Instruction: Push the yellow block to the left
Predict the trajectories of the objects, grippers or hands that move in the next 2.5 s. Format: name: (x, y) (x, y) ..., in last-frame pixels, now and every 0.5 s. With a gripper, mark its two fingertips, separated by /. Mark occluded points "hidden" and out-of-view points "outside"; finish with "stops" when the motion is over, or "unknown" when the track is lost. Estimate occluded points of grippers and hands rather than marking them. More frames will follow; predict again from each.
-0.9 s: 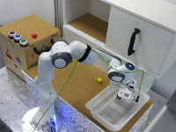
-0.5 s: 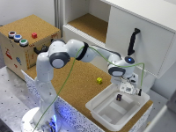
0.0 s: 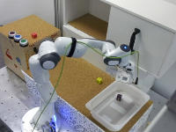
gripper: (125, 78)/(114, 76) (113, 74)/(103, 70) (106, 72)/(96, 69) (105, 72)/(95, 69) (106, 76)/(97, 72) (108, 80)/(99, 76)

